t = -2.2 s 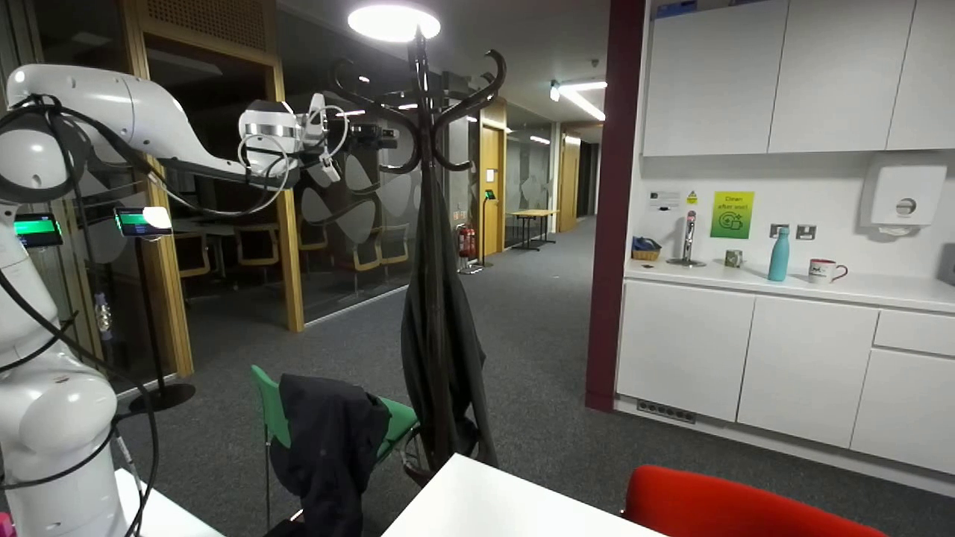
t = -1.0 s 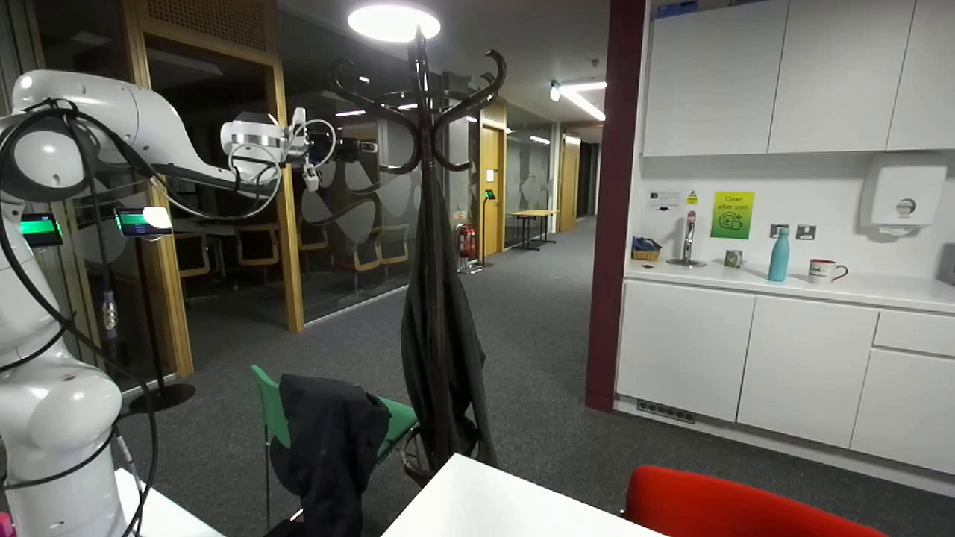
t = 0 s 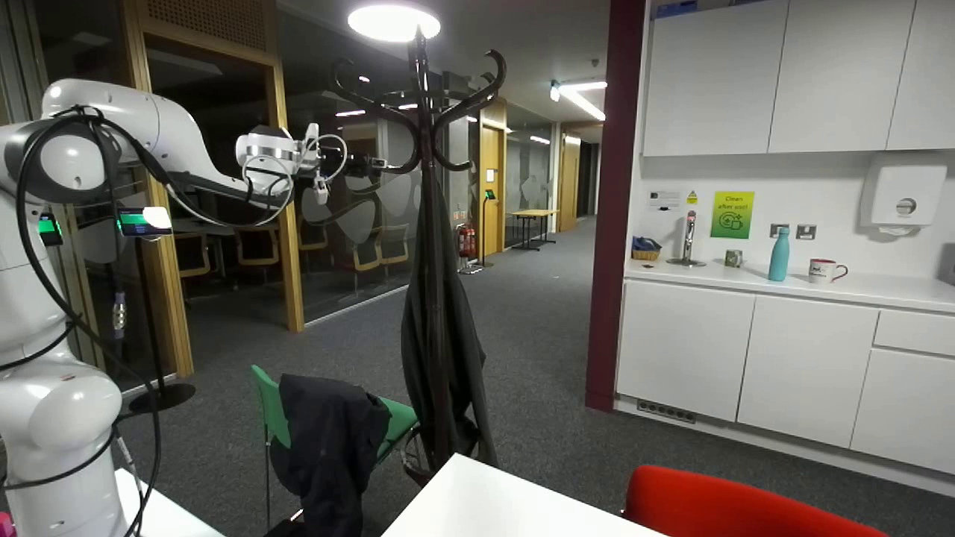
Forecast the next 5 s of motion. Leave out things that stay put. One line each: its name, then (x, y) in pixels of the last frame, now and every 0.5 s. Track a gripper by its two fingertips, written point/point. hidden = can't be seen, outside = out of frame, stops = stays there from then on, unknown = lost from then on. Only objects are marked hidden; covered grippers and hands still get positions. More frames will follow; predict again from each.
gripper: (386, 164)/(381, 173) (388, 162)/(383, 171) (391, 160)/(386, 169) (391, 157)/(387, 166) (393, 153)/(389, 162) (393, 153)/(389, 162) (393, 153)/(390, 163) (396, 154)/(393, 163) (405, 157)/(404, 167) (401, 157)/(400, 166) (393, 159)/(391, 168)

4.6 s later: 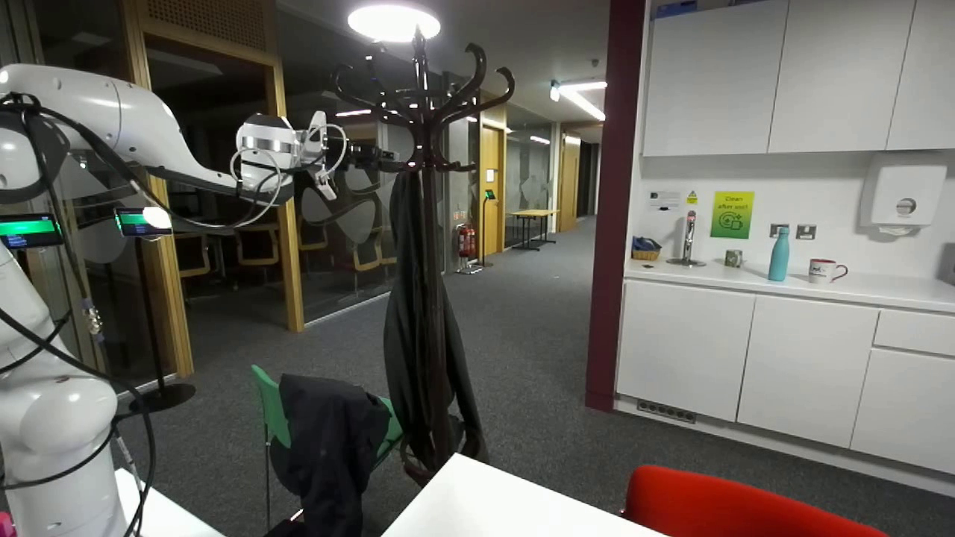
gripper: (398, 157)/(397, 166) (393, 160)/(391, 169) (398, 159)/(395, 169) (402, 157)/(399, 166) (406, 155)/(403, 165) (412, 155)/(410, 165) (422, 157)/(421, 167) (415, 149)/(414, 159) (384, 137)/(380, 146) (372, 142)/(366, 151) (376, 152)/(369, 161)

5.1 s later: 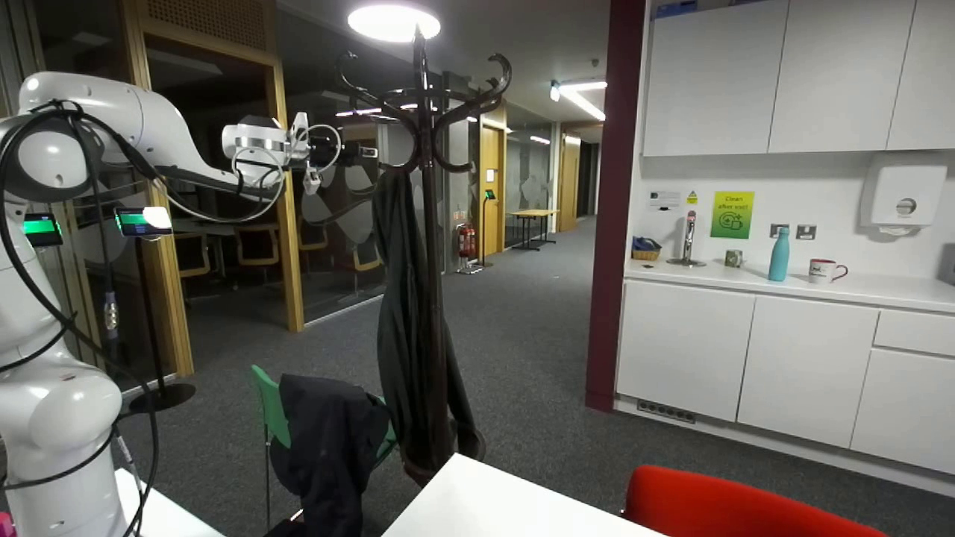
gripper: (376, 153)/(369, 162) (381, 154)/(375, 163) (388, 156)/(381, 165) (392, 160)/(385, 168) (392, 157)/(386, 166) (392, 150)/(387, 159) (398, 150)/(395, 159) (399, 147)/(399, 155) (384, 148)/(382, 157) (372, 150)/(367, 158) (365, 158)/(356, 162)

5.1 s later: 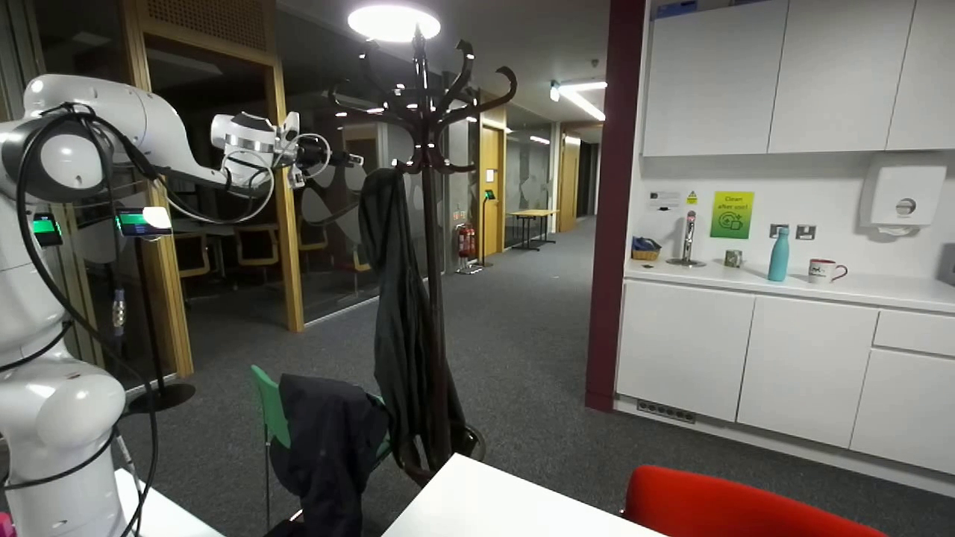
dark grey coat: (410, 325) (410, 325) (410, 325) (410, 325) (410, 325) (410, 325) (410, 325) (409, 325) (399, 324) (383, 318) (369, 311)
gripper: (363, 160)/(354, 164) (349, 169)/(342, 172) (350, 178)/(348, 186) (362, 181)/(360, 190) (370, 177)/(369, 185) (376, 182)/(375, 187) (377, 185)/(377, 185) (378, 181)/(378, 181) (369, 169)/(369, 169) (343, 159)/(342, 160) (321, 155)/(321, 156)

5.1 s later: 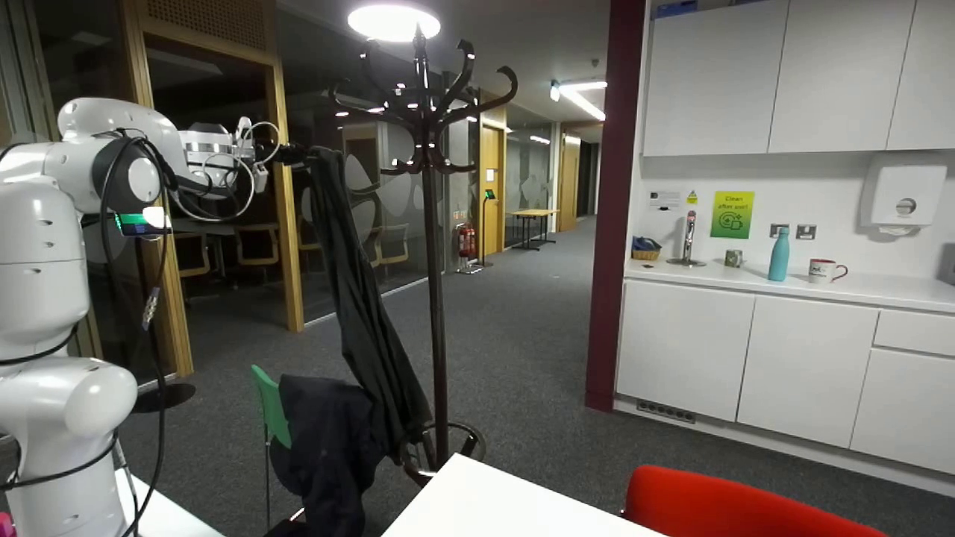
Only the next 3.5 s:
dark grey coat: (367, 310) (354, 302) (339, 300) (330, 302) (328, 304) (331, 345) (337, 416) (337, 416)
gripper: (319, 155)/(319, 155) (298, 147)/(297, 148) (274, 150)/(273, 151) (267, 160)/(266, 160) (263, 156)/(261, 157) (258, 148)/(251, 151) (255, 135)/(238, 144) (262, 125)/(245, 135)

